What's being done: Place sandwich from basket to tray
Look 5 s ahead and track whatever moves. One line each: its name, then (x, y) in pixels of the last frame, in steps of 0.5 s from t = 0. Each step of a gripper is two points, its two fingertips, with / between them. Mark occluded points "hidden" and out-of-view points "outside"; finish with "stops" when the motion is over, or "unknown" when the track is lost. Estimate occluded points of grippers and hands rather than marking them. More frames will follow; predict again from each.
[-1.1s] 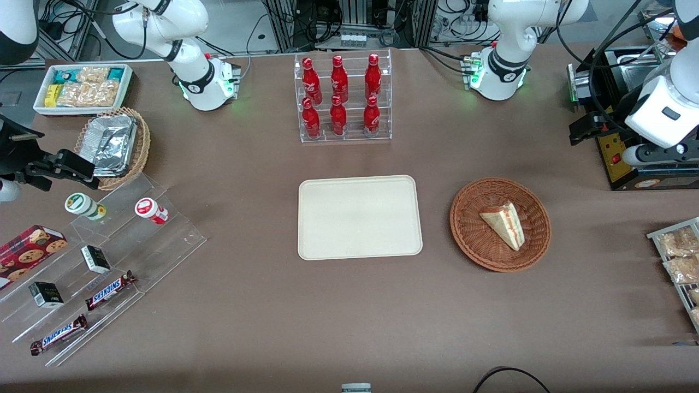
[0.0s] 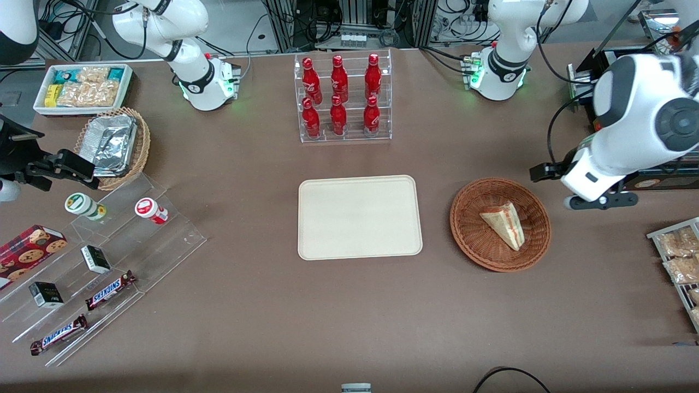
triangular sandwich: (505, 224) (505, 224) (505, 225) (505, 226) (505, 226) (505, 226) (509, 224) (481, 218) (436, 215) (397, 216) (369, 215)
gripper: (536, 178)/(573, 175) (514, 191)/(547, 187) (503, 204)/(530, 190) (501, 219)/(521, 199) (497, 223)/(516, 202) (496, 223)/(510, 207) (504, 217)/(510, 211) (483, 209)/(487, 205) (430, 196)/(434, 194) (393, 201)/(398, 199) (362, 202)/(367, 200)

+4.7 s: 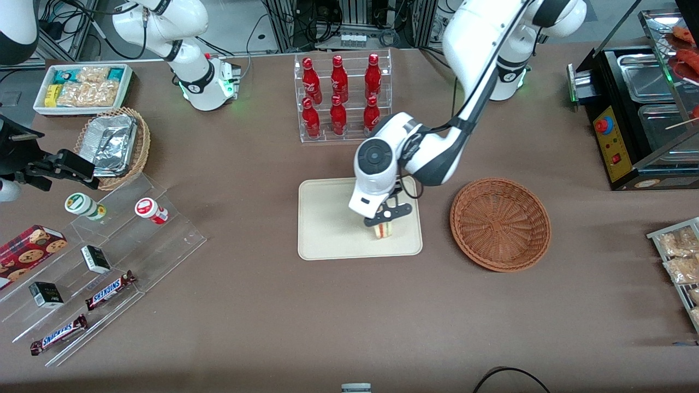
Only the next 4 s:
triangular sandwich: (380, 217) (359, 214) stops
gripper: (376, 203)/(381, 201) (355, 201)/(360, 199) (348, 205)/(363, 199) (342, 201)/(372, 190) (373, 195)/(404, 180) (436, 196)/(470, 184) (492, 186)/(529, 180) (542, 167)/(581, 163) (580, 150)/(622, 145)

